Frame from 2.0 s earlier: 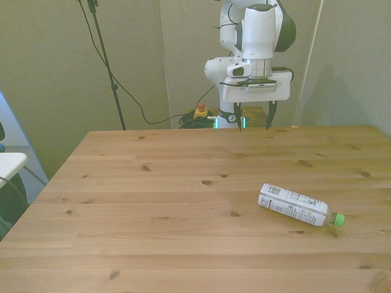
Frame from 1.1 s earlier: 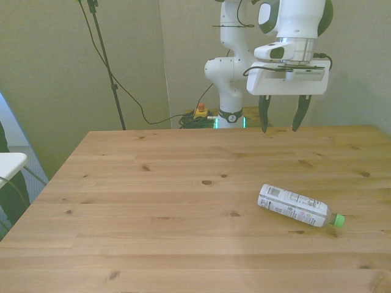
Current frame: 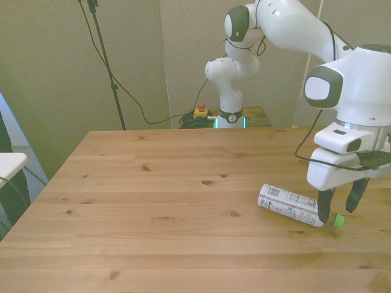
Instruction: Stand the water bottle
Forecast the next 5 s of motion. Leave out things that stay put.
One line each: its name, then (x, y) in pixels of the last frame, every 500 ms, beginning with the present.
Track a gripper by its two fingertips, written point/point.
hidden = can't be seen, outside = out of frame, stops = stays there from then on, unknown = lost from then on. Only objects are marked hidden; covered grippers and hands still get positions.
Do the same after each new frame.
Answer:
white bottle with green cap: (298, 207) (298, 207) (298, 207) (296, 204) (302, 198) (312, 190) (296, 203) (262, 182) (228, 187) (260, 214) (293, 248)
robot gripper: (324, 223)/(349, 212) (329, 228)/(353, 215) (325, 232)/(345, 220) (327, 230)/(339, 223) (333, 213)/(349, 209) (340, 192)/(362, 191) (317, 181)/(346, 185) (275, 148)/(302, 153) (230, 151)/(254, 156) (263, 178)/(291, 181) (301, 219)/(327, 219)

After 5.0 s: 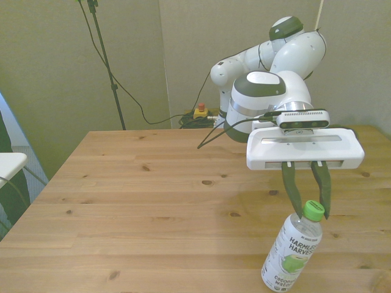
white bottle with green cap: (293, 248) (296, 241) (299, 231) (299, 229) (297, 231) (293, 230) stops
robot gripper: (301, 219)/(327, 219) (302, 210)/(327, 210) (305, 201)/(330, 200) (304, 199)/(329, 198) (301, 203)/(325, 201) (294, 203)/(327, 200) (285, 199)/(336, 195) (271, 165)/(325, 161) (264, 152)/(315, 147) (260, 146)/(305, 140) (255, 140)/(296, 133)

